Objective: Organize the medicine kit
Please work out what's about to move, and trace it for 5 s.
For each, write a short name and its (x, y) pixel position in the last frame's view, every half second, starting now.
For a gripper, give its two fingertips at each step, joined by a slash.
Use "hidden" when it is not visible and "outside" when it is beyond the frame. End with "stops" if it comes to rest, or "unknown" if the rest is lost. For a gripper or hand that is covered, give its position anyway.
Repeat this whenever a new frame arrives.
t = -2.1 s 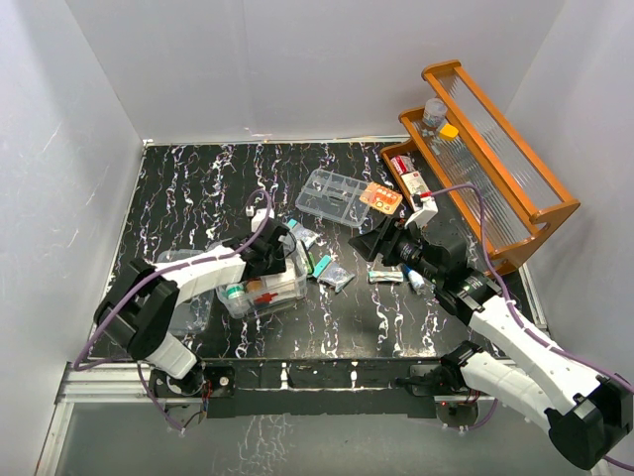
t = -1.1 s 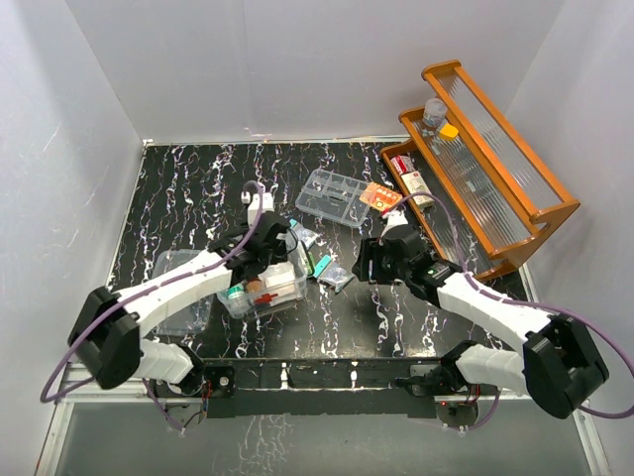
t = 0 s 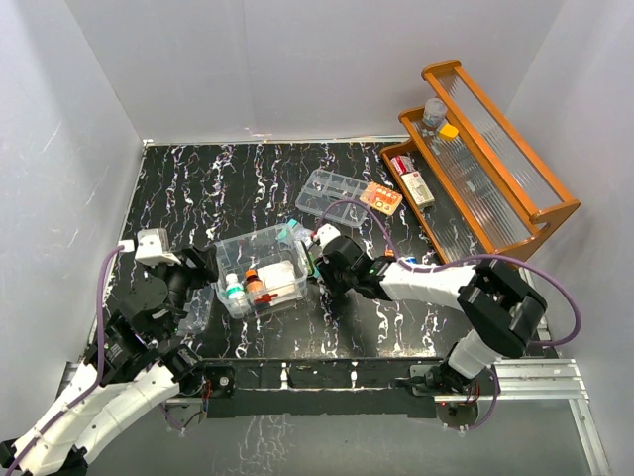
clear packet with teal header: (334, 274) (333, 272) (331, 265) (312, 251) (291, 239) (268, 260) (272, 267) (277, 270) stops
robot's left gripper: (188, 247)/(213, 244) (185, 250)/(211, 245) (188, 250)/(215, 245) (221, 247)/(248, 244) (214, 249)/(242, 242) (185, 251)/(213, 242) (187, 252)/(216, 243) (190, 252)/(219, 243) stops
robot's right gripper: (328, 282)/(337, 275) (329, 278)/(334, 274) (329, 266)/(331, 265) (328, 242)/(330, 241) (289, 241)/(291, 241) (263, 265)/(265, 265) (276, 269)/(278, 268) (277, 269)/(279, 269) (275, 274)/(281, 273) (269, 256)/(279, 255) (320, 216)/(334, 219)

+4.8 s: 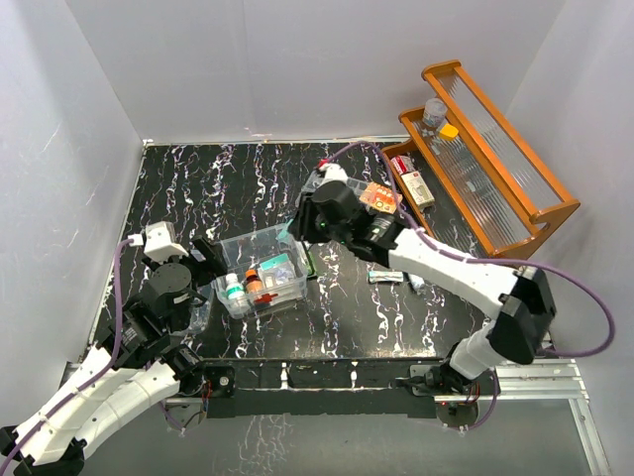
clear packet with teal header: (298, 234) (298, 234) (298, 234) (297, 235) (297, 236) (324, 243) (334, 252) (334, 252) (333, 249) (337, 246) (339, 242)
robot's left gripper: (189, 252)/(219, 243) (197, 248)/(227, 240) (196, 249)/(226, 241) (196, 249)/(226, 241) (195, 249)/(225, 241) (195, 248)/(225, 240) (194, 246)/(224, 239) (193, 246)/(224, 239) (194, 246)/(224, 239) (194, 246)/(225, 239) (247, 245)/(276, 250)
robot's right gripper: (289, 228)/(300, 228) (330, 225)/(343, 229) (316, 235)/(326, 242) (312, 234)/(317, 237) (317, 233)/(319, 234) (338, 236)/(340, 237) (343, 240)/(359, 241) (343, 251)/(354, 248) (341, 250)/(352, 246) (345, 247)/(349, 246) (350, 245)/(355, 245)

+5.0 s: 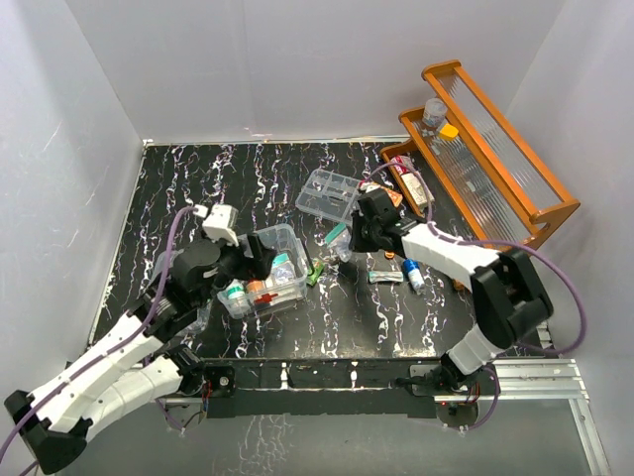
clear packet with teal header: (339, 242) (326, 229) (321, 230) (317, 237) (318, 239) (292, 235) (282, 252) (283, 260) (281, 265) stops
robot's left gripper: (246, 245)/(275, 250) (293, 245)/(315, 247) (306, 242)/(318, 241) (308, 244)/(317, 243) (310, 245)/(314, 245) (288, 242)/(292, 241) (270, 256)/(274, 255) (284, 263)/(287, 262) (279, 269)/(284, 267) (260, 270)/(277, 263) (255, 258)/(276, 254)
robot's right gripper: (351, 246)/(355, 246) (333, 237)/(336, 239) (327, 239)/(330, 241) (321, 248)/(324, 250) (318, 249)/(322, 251) (316, 241)/(327, 246) (323, 237)/(334, 242) (325, 239)/(337, 244) (326, 239)/(338, 245) (326, 239)/(338, 245) (327, 246)/(339, 251)

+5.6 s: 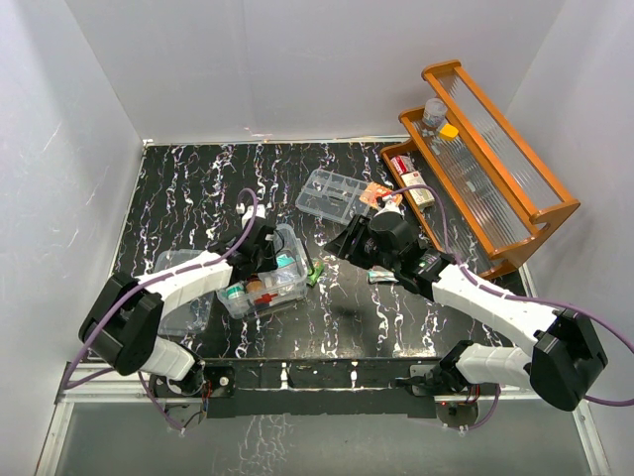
small green medicine carton: (315, 274) (315, 274) (315, 274) (315, 274) (315, 274) (318, 277) (327, 282) (336, 286) (337, 288) (332, 281) (332, 269)
robot's left gripper: (263, 261)/(272, 260) (267, 263)/(274, 262) (258, 248)/(270, 245) (226, 232)/(244, 228) (210, 242)/(230, 237) (209, 244)/(229, 239) (209, 245)/(229, 239) (211, 246)/(231, 240) (212, 246)/(232, 241) (205, 254)/(231, 246) (207, 272)/(236, 260)
robot's right gripper: (327, 246)/(339, 251) (325, 251)/(338, 256) (324, 264)/(339, 269) (314, 258)/(332, 263) (311, 260)/(329, 266) (317, 266)/(329, 270) (327, 272)/(340, 272) (328, 277)/(347, 278) (337, 281)/(347, 283) (333, 271)/(342, 274) (332, 261)/(342, 264)

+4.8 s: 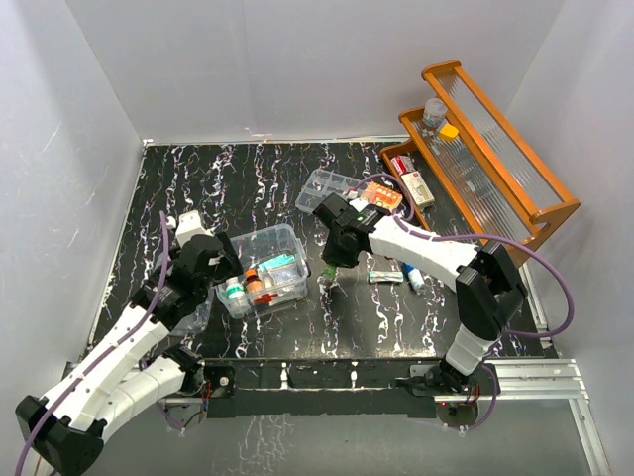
clear plastic medicine box: (261, 271) (262, 271) (282, 267) (289, 266) (295, 266) (297, 264) (298, 263) stops
clear packet with teal header: (277, 272) (278, 272) (300, 267) (306, 265) (312, 263) (314, 262) (315, 260) stops
clear packet with teal header: (283, 271) (283, 271) (305, 266) (311, 264) (317, 261) (319, 260) (320, 258) stops
small green medicine carton: (329, 272) (336, 265) (331, 253) (317, 247) (302, 240) (297, 243) (295, 247) stops
robot's left gripper: (205, 267)/(235, 257) (211, 281)/(240, 268) (243, 286)/(266, 279) (263, 286)/(282, 282) (229, 261)/(253, 254) (207, 253)/(235, 246) stops
robot's right gripper: (329, 261)/(338, 264) (334, 255)/(344, 259) (329, 242)/(339, 246) (326, 226)/(336, 230) (305, 229)/(314, 234) (299, 236)/(307, 243) (300, 236)/(307, 243) (299, 237)/(307, 246) (299, 239)/(309, 249) (294, 235)/(299, 238) (295, 240)/(298, 243)

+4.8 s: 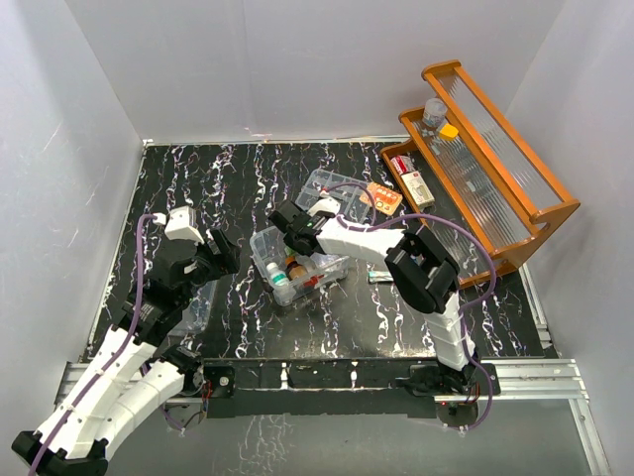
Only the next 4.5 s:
clear plastic medicine box: (300, 259) (300, 258) (301, 256) (301, 256) (294, 259) (281, 262) (280, 262) (280, 262) (276, 264) (270, 266)
clear packet with teal header: (317, 256) (317, 255) (318, 254) (318, 254) (311, 258) (298, 263) (298, 263) (298, 263) (294, 264) (289, 265)
clear packet with teal header: (322, 254) (321, 254) (322, 253) (322, 253) (316, 257) (303, 261) (303, 261) (303, 261) (299, 263) (294, 264)
small green medicine carton: (294, 249) (295, 248) (296, 246) (296, 246) (292, 248) (280, 252) (280, 252) (280, 252) (276, 253) (270, 255)
clear divider tray: (334, 197) (334, 197) (334, 197) (334, 197) (334, 197) (334, 197) (334, 197) (338, 200) (344, 227) (343, 242)
robot's left gripper: (209, 253)/(238, 247) (210, 253)/(238, 247) (211, 253)/(240, 247) (212, 253)/(240, 244) (213, 248)/(241, 238) (213, 246)/(241, 236) (209, 243)/(238, 234) (210, 238)/(240, 230) stops
robot's right gripper: (295, 241)/(299, 243) (292, 233)/(297, 236) (314, 219)/(329, 226) (366, 218)/(389, 226) (339, 245)/(355, 247) (327, 245)/(345, 245) (324, 208)/(340, 208) (323, 218)/(339, 219) (324, 245)/(337, 248) (315, 254)/(326, 258)

